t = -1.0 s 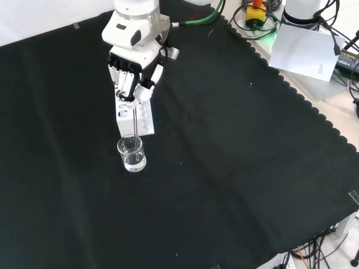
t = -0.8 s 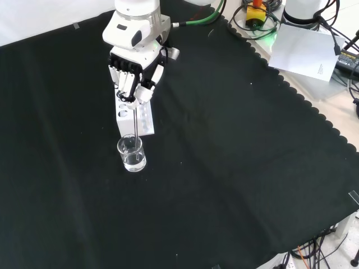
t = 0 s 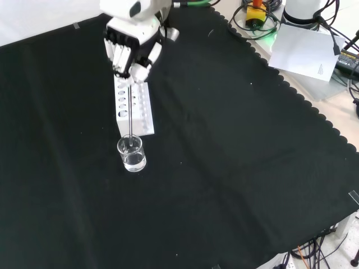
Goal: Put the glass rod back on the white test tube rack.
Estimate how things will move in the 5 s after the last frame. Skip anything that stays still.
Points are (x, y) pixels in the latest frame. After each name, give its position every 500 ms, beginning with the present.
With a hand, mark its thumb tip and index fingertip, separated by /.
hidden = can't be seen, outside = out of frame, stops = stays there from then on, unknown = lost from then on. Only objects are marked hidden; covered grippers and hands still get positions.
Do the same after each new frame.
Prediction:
glass rod: (130, 113) (125, 90) (120, 66) (108, 32) (109, 17) (113, 17) (122, 23) (131, 30) (133, 33) (132, 36) (131, 39)
white five-fingered robot hand: (135, 79)/(125, 82) (131, 55)/(121, 57) (126, 32)/(116, 33) (114, 0)/(102, 0) outside outside outside (139, 1)/(128, 1) (138, 3)/(127, 3) (137, 6)/(126, 5) (136, 10)/(125, 9)

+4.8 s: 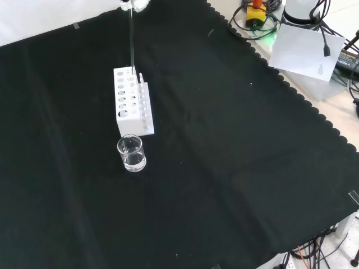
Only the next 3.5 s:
glass rod: (132, 38) (130, 42) (130, 48) (130, 56) (130, 62) (131, 66) stops
white five-fingered robot hand: (137, 8)/(126, 7) (135, 12)/(124, 12) (134, 19)/(123, 18) (134, 27)/(124, 27) (134, 34)/(124, 35) (134, 39)/(124, 40) (134, 39)/(122, 39) (134, 35)/(119, 32)

